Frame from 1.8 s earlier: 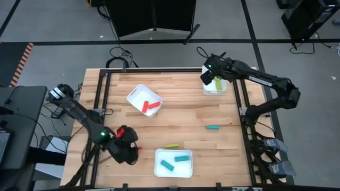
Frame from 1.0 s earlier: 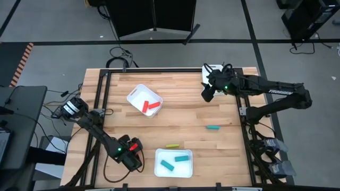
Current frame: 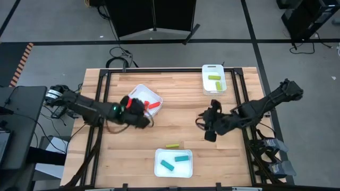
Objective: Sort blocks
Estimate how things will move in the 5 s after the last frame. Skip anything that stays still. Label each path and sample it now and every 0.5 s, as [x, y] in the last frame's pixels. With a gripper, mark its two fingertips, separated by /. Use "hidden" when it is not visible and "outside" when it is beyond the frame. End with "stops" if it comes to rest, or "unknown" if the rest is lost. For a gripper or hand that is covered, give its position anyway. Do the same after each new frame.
teal block: hidden hidden hidden hidden hidden hidden [178, 162] [177, 171] stops
robot's left gripper: [143, 107]/[144, 109] [141, 94]/[147, 100] [147, 97]/[152, 105] [144, 108]/[147, 117] [140, 112]/[143, 122] [137, 112]/[140, 122] [138, 112]/[140, 122] [135, 108]/[137, 115] [145, 98]/[145, 98] [146, 80]/[146, 80] [142, 75]/[142, 75]
robot's right gripper: [197, 123]/[199, 116] [202, 131]/[204, 123] [210, 134]/[211, 125] [214, 133]/[215, 125] [213, 131]/[214, 129] [193, 144]/[192, 142] [184, 163]/[182, 156] [191, 138]/[189, 131] [197, 113]/[197, 113] [199, 88]/[199, 88] [200, 90]/[200, 90]

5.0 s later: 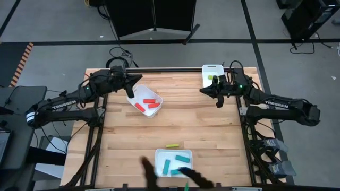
yellow-green block: [172, 146] [172, 146] [172, 146] [172, 146] [172, 146] [172, 146] [172, 146] hidden hidden hidden [212, 77]
robot's left gripper: [142, 75]/[142, 75] [142, 75]/[142, 75] [150, 93]/[150, 93] [167, 120]/[167, 120] [173, 138]/[172, 142] [175, 140]/[175, 148] [174, 140]/[174, 147] [174, 140]/[174, 142] [198, 112]/[198, 115] [206, 82]/[208, 84] [215, 76]/[216, 77]
robot's right gripper: [200, 90]/[200, 90] [200, 92]/[200, 92] [200, 93]/[200, 93] [198, 100]/[198, 100] [198, 110]/[198, 110] [199, 115]/[199, 115] [200, 115]/[200, 115] [201, 114]/[201, 114] [209, 110]/[209, 110] [218, 104]/[218, 104] [217, 104]/[217, 104]

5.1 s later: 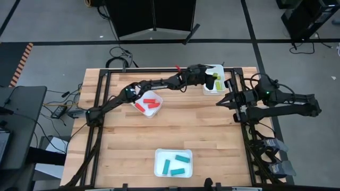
yellow-green block: [214, 77] hidden [210, 88] stops
robot's left gripper: [215, 76]/[217, 77] [216, 75]/[219, 78] [217, 73]/[218, 73] [172, 86]/[172, 86] [139, 95]/[139, 95] [133, 99]/[133, 99] [128, 98]/[128, 98] [133, 101]/[133, 101] stops
robot's right gripper: [217, 104]/[217, 104] [216, 103]/[216, 103] [217, 103]/[217, 103] [212, 109]/[212, 109] [208, 116]/[208, 116] [210, 110]/[210, 110] [213, 105]/[213, 105] [212, 107]/[212, 107] [210, 111]/[210, 111] stops

